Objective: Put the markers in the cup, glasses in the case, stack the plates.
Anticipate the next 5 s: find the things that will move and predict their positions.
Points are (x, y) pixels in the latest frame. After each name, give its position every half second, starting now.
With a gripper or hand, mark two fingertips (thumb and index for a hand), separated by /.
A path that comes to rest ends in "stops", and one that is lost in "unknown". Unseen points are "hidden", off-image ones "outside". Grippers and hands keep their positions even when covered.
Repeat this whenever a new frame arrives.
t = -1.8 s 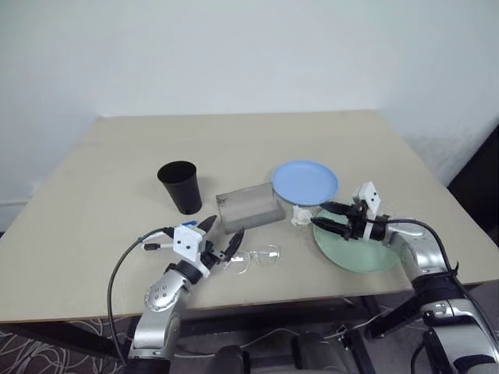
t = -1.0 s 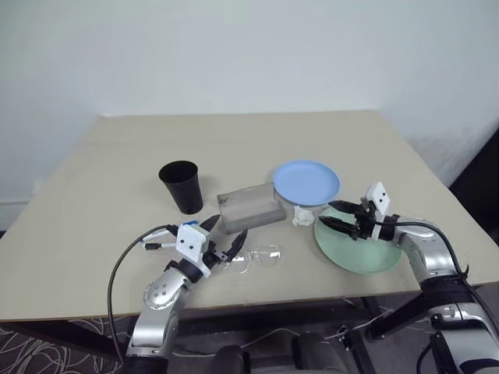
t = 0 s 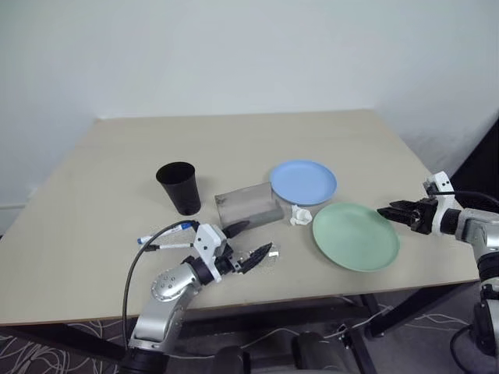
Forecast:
green plate: (356, 237) (355, 237) (351, 235) (328, 190) (310, 161) (301, 172) (296, 179) stops
crumpled white tissue: (300, 215) (300, 215) (300, 215) (299, 215) (298, 215) (295, 215) (293, 215) (293, 216) (288, 211) (290, 197) (295, 188)
black-capped marker: (168, 246) (168, 246) (167, 247) (165, 249) (163, 250) (160, 252) (159, 252) (159, 252) (159, 252) (160, 252) hidden
blue-capped marker: (166, 233) (166, 233) (166, 233) (163, 235) (161, 236) stops
left gripper: (250, 221)/(272, 243) (254, 224)/(275, 246) (256, 225)/(277, 248) (257, 224)/(278, 247) (255, 221)/(275, 244) (249, 219)/(269, 242) (244, 218)/(265, 240) (244, 218)/(265, 240) (246, 219)/(267, 241) (247, 220)/(268, 242) (243, 222)/(258, 249)
right gripper: (389, 203)/(377, 210) (380, 214)/(375, 218) (373, 211)/(371, 213) (357, 169)/(356, 172) (342, 154)/(340, 159) (326, 173)/(320, 182) (311, 191)/(303, 206) (300, 207)/(292, 227) (298, 204)/(293, 213) (300, 184)/(294, 192) (299, 180)/(292, 194)

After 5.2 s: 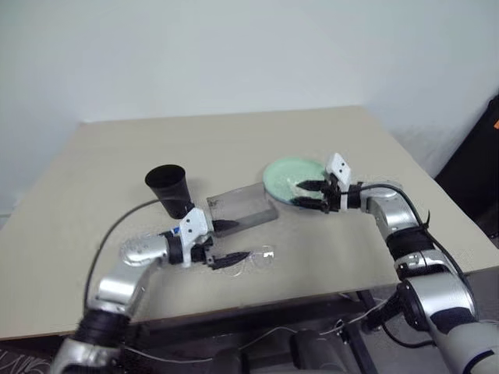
clear glasses: (246, 259) (246, 259) (247, 258) (248, 258) (250, 247) (254, 222) (256, 207) (256, 206) stops
left gripper: (239, 224)/(251, 253) (252, 238)/(249, 268) (251, 243)/(249, 262) (249, 247)/(249, 256) (249, 238)/(249, 242) (250, 208)/(250, 212) (248, 194)/(249, 199) (251, 194)/(253, 204) (253, 194)/(255, 208) (245, 203)/(247, 212) (239, 210)/(240, 214)
right gripper: (296, 185)/(290, 201) (286, 204)/(282, 221) (287, 205)/(283, 223) (289, 206)/(284, 224) (291, 204)/(286, 222) (296, 198)/(291, 215) (299, 197)/(292, 213) (295, 202)/(287, 218) (292, 208)/(283, 223) stops

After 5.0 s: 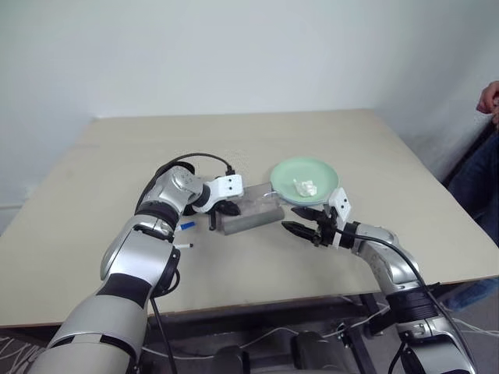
clear glasses: (254, 203) (258, 203) (260, 203) (262, 203) (261, 203) (261, 203) (258, 207) (253, 209) (253, 211) stops
left gripper: (239, 210)/(240, 214) (256, 199)/(256, 203) (257, 200)/(258, 204) (254, 195)/(257, 205) (260, 192)/(264, 203) (260, 196)/(264, 206) (259, 201)/(260, 205) (250, 206)/(252, 211) (253, 202)/(255, 216) (256, 160)/(258, 164) (246, 189)/(248, 192)
right gripper: (291, 209)/(281, 223) (290, 211)/(281, 225) (288, 213)/(277, 225) (287, 213)/(275, 225) (287, 214)/(274, 225) (289, 217)/(277, 228) (289, 217)/(277, 227) (290, 217)/(278, 227) (290, 217)/(278, 227) (288, 207)/(276, 219) (294, 191)/(281, 204)
human hand on the left: (495, 107)/(491, 112) (483, 108)/(479, 114) (481, 111)/(479, 118) (487, 112)/(485, 118) (490, 112)/(487, 118) (490, 112)/(488, 118) (489, 112)/(486, 118) (489, 110)/(486, 117) (492, 110)/(489, 116) (497, 104)/(493, 110) outside

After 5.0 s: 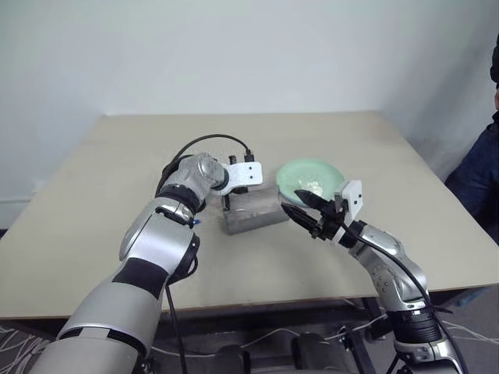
black-capped marker: hidden (172, 245) (172, 245) (172, 245) (172, 245) (172, 245) (179, 240) (207, 154) (184, 154) (189, 183) hidden
left gripper: (246, 189)/(248, 192) (246, 205)/(247, 209) (231, 215)/(231, 222) (195, 223)/(194, 238) (182, 231)/(179, 247) (186, 233)/(182, 249) (189, 235)/(189, 241) (209, 143)/(213, 147) (181, 137)/(188, 140) (183, 144)/(194, 151) (184, 145)/(192, 161)
right gripper: (294, 191)/(281, 204) (292, 191)/(278, 204) (290, 193)/(278, 206) (291, 199)/(280, 213) (291, 202)/(280, 215) (289, 201)/(278, 214) (290, 202)/(279, 215) stops

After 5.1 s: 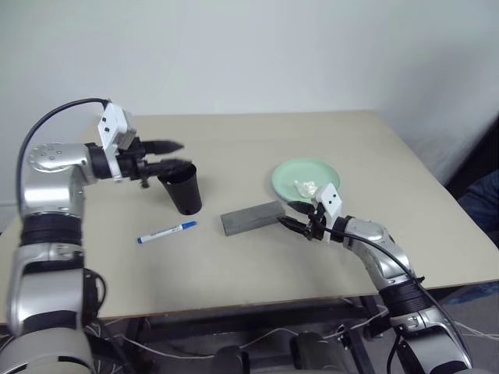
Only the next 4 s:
blue-capped marker: (167, 231) (169, 231) (174, 229) (181, 228) (203, 150) (180, 134) (185, 160) (181, 187) (181, 187)
left gripper: (184, 146)/(192, 163) (169, 208)/(171, 222) (172, 221)/(173, 231) (179, 226)/(180, 231) (201, 151)/(206, 156) (178, 136)/(186, 139) (181, 145)/(192, 150) (189, 165)/(201, 175) (184, 189)/(199, 198)
right gripper: (287, 203)/(277, 218) (285, 204)/(275, 219) (285, 204)/(275, 219) (285, 203)/(275, 218) (283, 204)/(274, 220) (280, 200)/(270, 216) (279, 196)/(269, 211) (286, 197)/(276, 212) (311, 200)/(303, 214)

